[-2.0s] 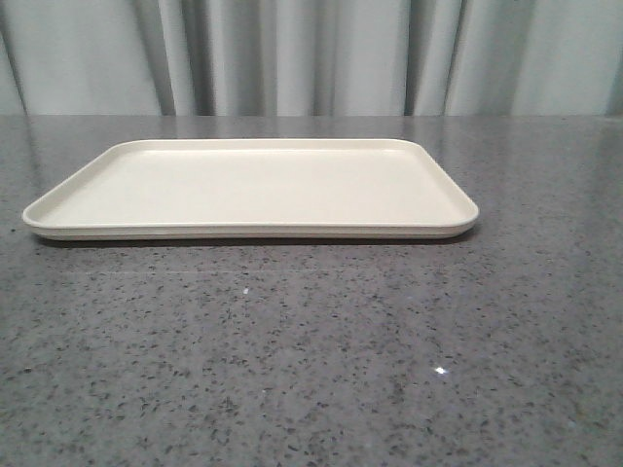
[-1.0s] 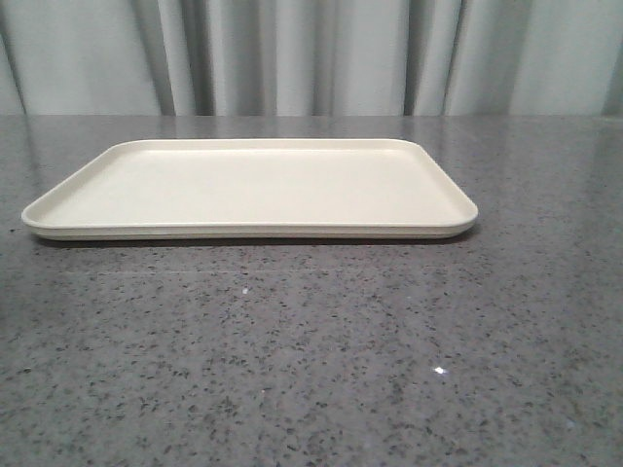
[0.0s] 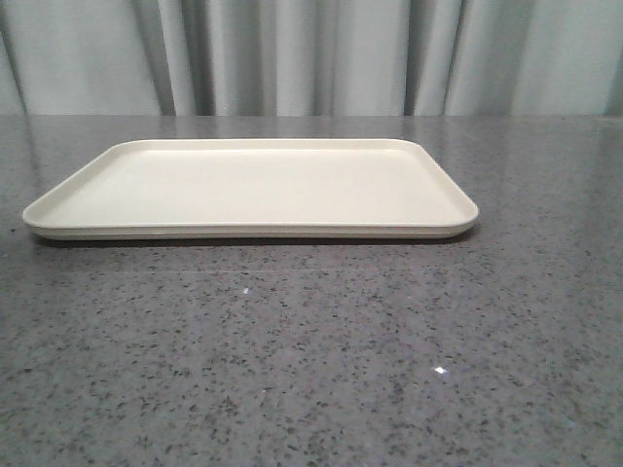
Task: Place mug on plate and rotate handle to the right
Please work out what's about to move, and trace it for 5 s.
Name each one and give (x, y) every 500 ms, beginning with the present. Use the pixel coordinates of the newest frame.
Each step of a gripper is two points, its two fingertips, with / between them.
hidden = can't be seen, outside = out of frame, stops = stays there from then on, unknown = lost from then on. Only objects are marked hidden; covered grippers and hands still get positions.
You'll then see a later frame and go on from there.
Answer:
white smiley mug with black handle: hidden hidden hidden hidden hidden hidden hidden hidden (54, 15) (158, 30) (237, 80)

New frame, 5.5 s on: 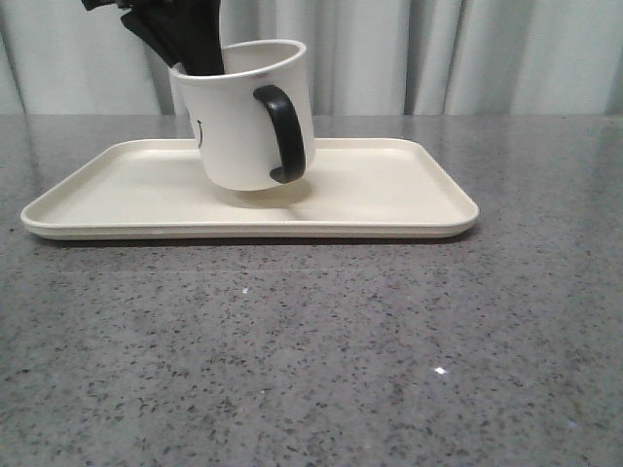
white smiley mug with black handle: (247, 114) (245, 136) (250, 135) (257, 131) (271, 133) stops
left gripper: (213, 95)/(197, 91) (213, 116)/(197, 111) (218, 114)/(202, 110) (224, 111)/(208, 106) (239, 105)/(216, 100) (240, 90)/(216, 91) (246, 85)/(210, 90) outside outside outside outside

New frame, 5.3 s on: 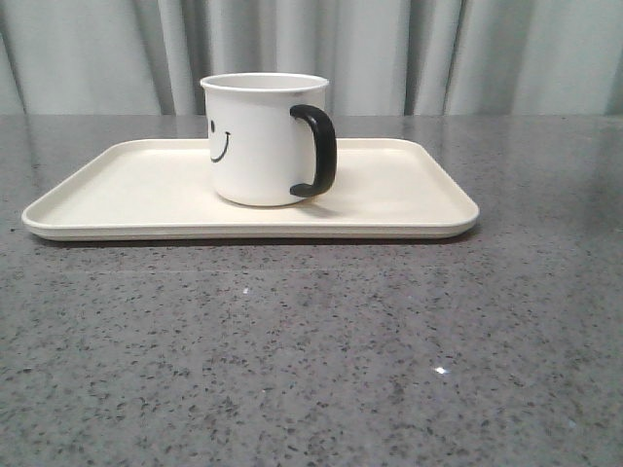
white smiley mug with black handle: (270, 138) (270, 138) (270, 138) (270, 138) (270, 138) (275, 135) (275, 108) (273, 76) (284, 24) (290, 62) (275, 110)
right gripper: outside outside (293, 8)/(337, 1) (288, 61)/(330, 51) (297, 72)/(338, 61) (304, 113)/(330, 106) (302, 97)/(323, 90) (299, 64)/(317, 57) outside outside (283, 94)/(298, 82)

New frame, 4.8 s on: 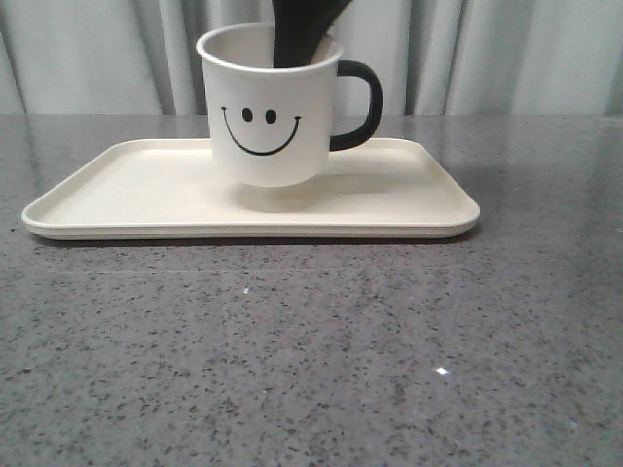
white smiley mug with black handle: (277, 104) (273, 119) (268, 134) (267, 137) (265, 140) (263, 142) (260, 146) stops
right gripper: (284, 88)/(300, 76) (280, 102)/(296, 91) (276, 116)/(292, 105) (275, 119)/(291, 108) (275, 119)/(290, 109) (270, 114)/(286, 104) (264, 106)/(280, 96) outside outside outside outside

